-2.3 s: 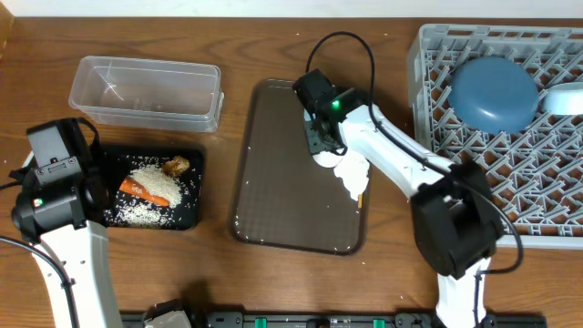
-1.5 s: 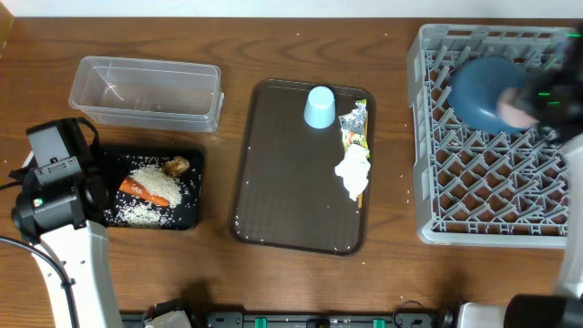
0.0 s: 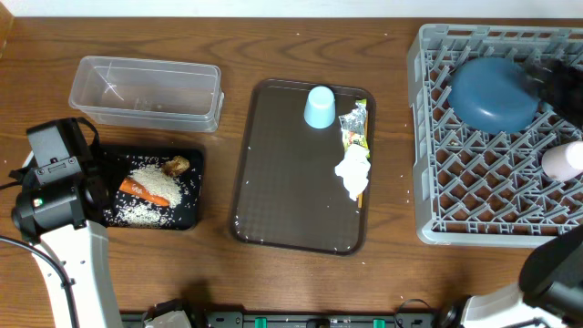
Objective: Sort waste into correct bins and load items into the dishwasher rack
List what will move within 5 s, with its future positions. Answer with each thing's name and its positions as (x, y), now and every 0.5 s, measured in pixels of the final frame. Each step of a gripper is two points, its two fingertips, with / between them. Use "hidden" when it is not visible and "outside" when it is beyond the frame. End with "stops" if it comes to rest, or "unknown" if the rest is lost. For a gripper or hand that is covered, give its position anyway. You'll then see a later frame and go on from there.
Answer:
light blue cup: (320, 108) (320, 108) (320, 108) (320, 108) (319, 108) (324, 95) (451, 77) hidden hidden hidden hidden
robot's right gripper: (518, 71)/(552, 95) (351, 67)/(393, 60) (300, 98)/(338, 85) (304, 105)/(333, 95) (305, 104)/(331, 95) (311, 96)/(329, 90) (449, 41)/(475, 43) outside outside outside outside

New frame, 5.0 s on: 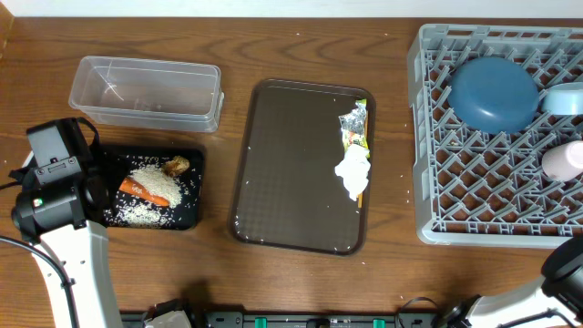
robot's left gripper: (81, 211)/(108, 165) (81, 211)/(108, 165) (81, 211)/(108, 165) (81, 211)/(108, 165) (154, 206)/(179, 164) (263, 170)/(303, 155) (307, 156)/(348, 152) (329, 166)/(367, 166) (330, 165)/(356, 165) (331, 166)/(356, 165) (337, 168)/(347, 168)
robot's right gripper: outside (489, 52)/(522, 63) (410, 61)/(457, 69) (486, 68)/(533, 90) stops

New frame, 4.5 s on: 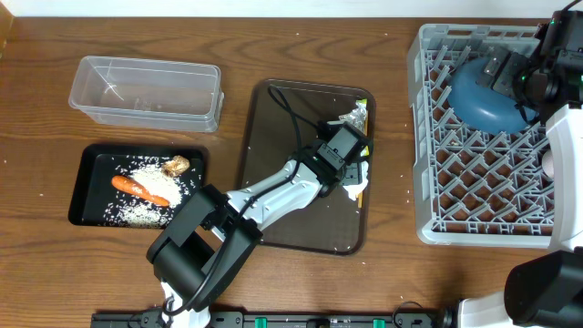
crumpled white napkin: (353, 171) (352, 169) (351, 162) (242, 88) (122, 66) (121, 66) (139, 84) (159, 104) stops
robot's left gripper: (331, 166)/(356, 165) (337, 168)/(347, 168) (342, 161)/(343, 160) (259, 108)/(260, 107) (146, 85)/(149, 81) (127, 105)/(157, 72) (246, 93)/(287, 83) (305, 123)/(344, 129) (313, 134)/(350, 142) (318, 137)/(344, 144) (323, 142)/(345, 149)

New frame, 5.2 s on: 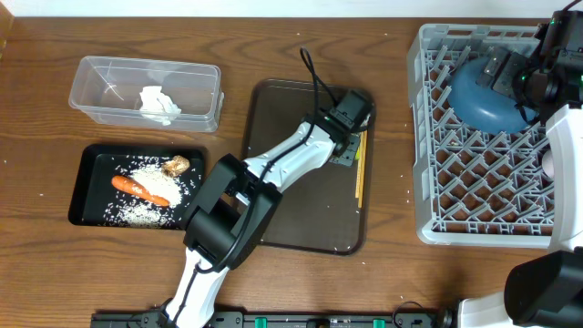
yellow-green foil wrapper: (352, 132) (350, 131) (338, 126) (312, 118) hidden hidden (308, 117) (307, 117) (288, 100) (180, 89) (156, 105)
robot's left gripper: (326, 143)/(346, 150) (333, 145)/(334, 146) (316, 142)/(316, 142) (287, 93)/(288, 93) (267, 104)/(299, 103) (294, 112)/(325, 118) (300, 98)/(327, 105) (308, 106)/(309, 107) (284, 71)/(285, 71) (165, 70)/(165, 70) (127, 98)/(136, 55)

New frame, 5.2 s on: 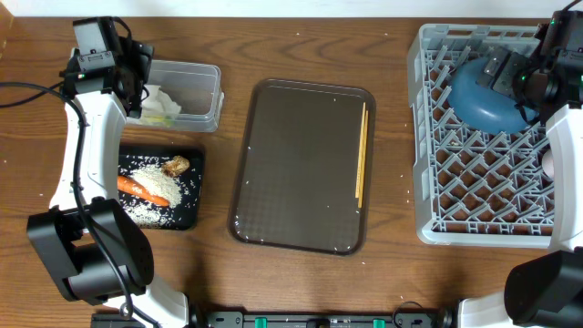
wooden chopstick: (360, 150) (360, 150) (360, 150) (360, 150) (360, 150) (360, 150) (360, 150) (355, 151) (347, 151) (339, 151) (362, 135)
robot's left gripper: (132, 96)/(142, 52) (127, 79)/(145, 35) (107, 153)/(140, 110) (78, 179)/(107, 131) stops
robot's right gripper: (487, 68)/(534, 90) (487, 68)/(534, 90) (487, 68)/(534, 90) (481, 60)/(522, 87) (410, 63)/(433, 86) (305, 137)/(347, 144) (330, 130)/(369, 138) (325, 145)/(362, 148) (320, 146)/(357, 149) (321, 151)/(351, 152) (336, 153)/(336, 153)

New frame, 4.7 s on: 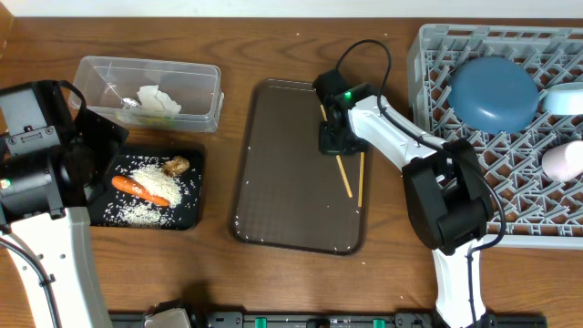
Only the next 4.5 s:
wooden chopstick: (336, 151) (380, 124) (423, 97) (455, 78) (450, 84) hidden hidden hidden hidden hidden
robot's right gripper: (336, 152)/(338, 152) (338, 156)/(338, 156) (386, 99)/(386, 99) (464, 78)/(464, 78) (450, 81)/(450, 81) (438, 81)/(456, 85) (374, 89)/(415, 89) (324, 143)/(363, 142) (326, 154)/(363, 155) (328, 159)/(362, 160)

